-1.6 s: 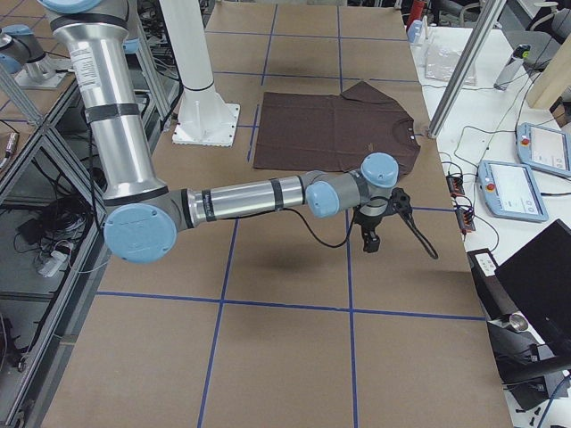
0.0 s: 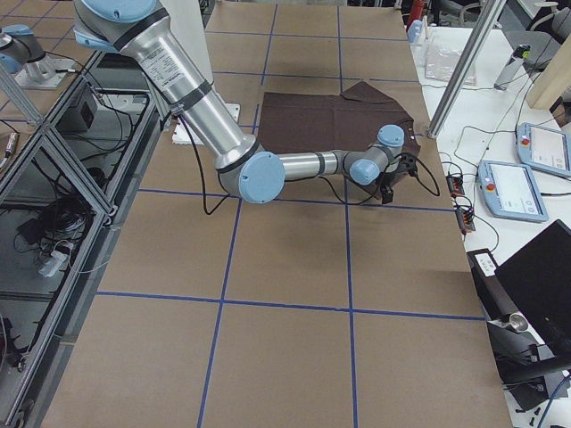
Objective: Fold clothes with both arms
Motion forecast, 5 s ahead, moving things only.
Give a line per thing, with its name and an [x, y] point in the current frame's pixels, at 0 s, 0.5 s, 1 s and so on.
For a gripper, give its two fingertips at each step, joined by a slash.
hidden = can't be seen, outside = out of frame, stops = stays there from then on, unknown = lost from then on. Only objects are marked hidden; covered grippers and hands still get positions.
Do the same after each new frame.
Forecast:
robot's left gripper: outside/[357, 5] outside/[357, 5] outside/[358, 4] outside/[358, 5] outside/[358, 5] outside/[359, 4] [370, 12]/[367, 20] [370, 45]/[370, 53] [366, 66]/[368, 74] [364, 76]/[366, 85] [363, 79]/[365, 88]
robot's right gripper: [378, 184]/[384, 202] [377, 189]/[381, 203] [378, 193]/[380, 198] [384, 173]/[385, 174] [379, 142]/[379, 142] [376, 141]/[376, 141] [374, 137]/[378, 149] [365, 143]/[368, 161] [363, 140]/[364, 159] [361, 138]/[361, 157] [360, 136]/[359, 155]

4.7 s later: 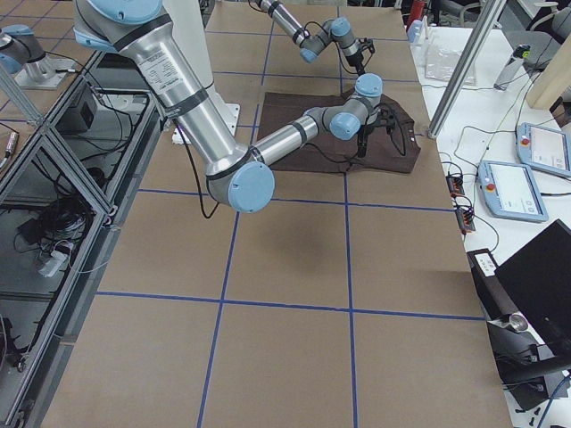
robot's left gripper: [363, 77]/[365, 86] [362, 79]/[365, 88] [363, 81]/[365, 88] [364, 83]/[365, 87] [366, 85]/[366, 85] [376, 89]/[376, 90] [376, 106]/[377, 106] [376, 110]/[376, 111] [369, 102]/[371, 109] [353, 77]/[352, 87] [348, 68]/[346, 78]
robot's right gripper: [361, 137]/[360, 156] [360, 136]/[359, 155] [361, 135]/[361, 154] [362, 136]/[363, 155] [363, 138]/[364, 157] [361, 141]/[364, 161] [360, 141]/[364, 160] [360, 141]/[363, 160] [347, 140]/[349, 159] [302, 145]/[303, 163] [270, 148]/[267, 165]

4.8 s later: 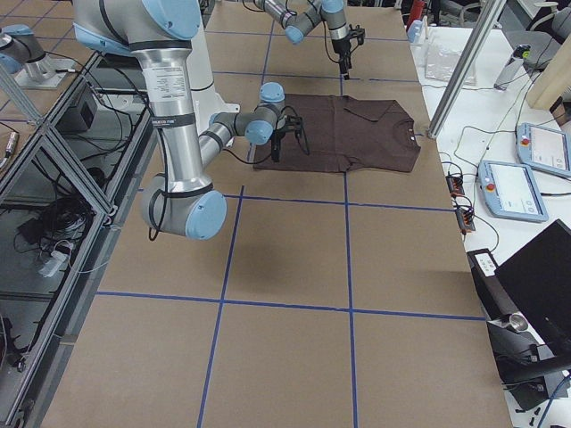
robot's left gripper: [349, 70]/[347, 81] [347, 66]/[345, 75] [347, 64]/[344, 74] [348, 63]/[345, 73] [348, 63]/[345, 73] [324, 61]/[325, 68] [284, 79]/[289, 87] [267, 87]/[272, 96] [264, 89]/[269, 98] [265, 90]/[269, 97] [267, 94]/[267, 95]
robot's right gripper: [280, 144]/[279, 161] [264, 155]/[260, 173] [262, 159]/[258, 175] [258, 165]/[257, 168] [257, 161]/[256, 161] [258, 153]/[258, 153] [260, 147]/[260, 148] [261, 144]/[261, 145] stops

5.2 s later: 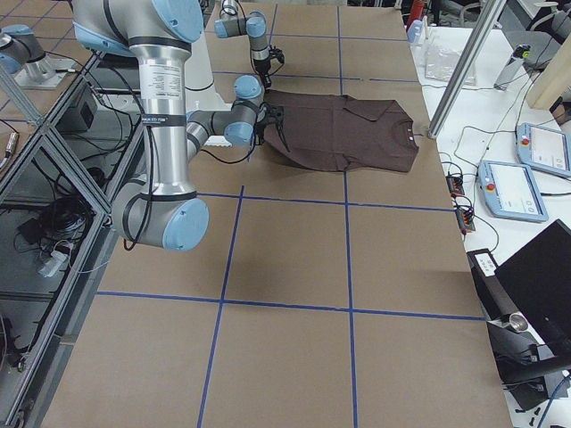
dark brown T-shirt: [336, 131] [328, 128] [310, 130] [313, 132] [324, 133] [333, 134] [334, 135] stops
robot's left gripper: [267, 93]/[267, 93] [262, 77]/[263, 78] [245, 68]/[245, 68] [244, 67]/[244, 67] [285, 67]/[285, 67] [328, 72]/[328, 72] [346, 82]/[346, 82] [350, 84]/[350, 85] [356, 89]/[356, 89] [357, 87]/[359, 90] [358, 79]/[363, 87]
robot's right gripper: [262, 141]/[262, 142] [252, 139]/[252, 140] [229, 126]/[229, 126] [253, 121]/[253, 122] [300, 133]/[300, 133] [339, 142]/[339, 142] [361, 151]/[361, 152] [372, 160]/[372, 160] [378, 154]/[378, 155] [375, 152]/[374, 161] [357, 149]/[355, 168]

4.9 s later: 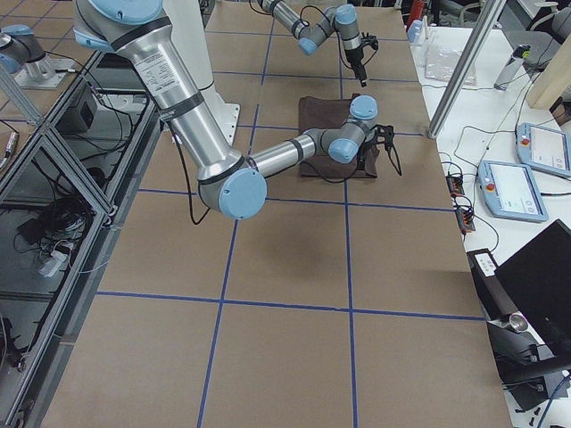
dark brown T-shirt: [337, 137] [337, 137] [337, 137] [337, 138] [320, 144] [294, 154] [269, 162] stops
robot's left gripper: [358, 80]/[363, 87] [357, 77]/[363, 84] [358, 76]/[363, 84] [357, 75]/[363, 83] [357, 75]/[363, 82] [354, 73]/[360, 80] [333, 81]/[339, 87] [290, 101]/[298, 108] [275, 105]/[283, 113] stops
robot's right gripper: [361, 149]/[360, 168] [322, 157]/[319, 176] [306, 165]/[304, 181] [306, 173]/[306, 175] [275, 173]/[275, 173] [218, 167]/[218, 168] [229, 144]/[229, 157] [264, 128]/[263, 150] [270, 128]/[270, 150] stops

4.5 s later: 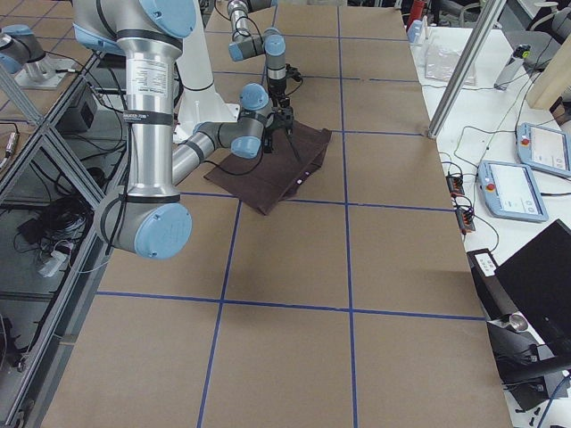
dark brown T-shirt: [269, 162] [269, 162] [269, 162] [270, 162] [276, 155] [291, 142] [306, 138] [321, 135] [326, 134] stops
robot's left gripper: [275, 108]/[283, 115] [277, 110]/[284, 117] [278, 111]/[284, 117] [281, 114]/[281, 114] [289, 110]/[289, 110] [322, 96]/[322, 96] [352, 99]/[353, 99] [374, 110]/[374, 110] [379, 104]/[382, 108] [373, 83]/[379, 92] [353, 65]/[358, 73]
robot's right gripper: [271, 127]/[271, 149] [272, 128]/[271, 149] [272, 128]/[271, 149] [272, 127]/[272, 149] [273, 128]/[273, 150] [274, 128]/[274, 150] [275, 129]/[275, 150] [275, 128]/[275, 150] [279, 133]/[278, 154] [289, 139]/[290, 157] [282, 133]/[284, 147]

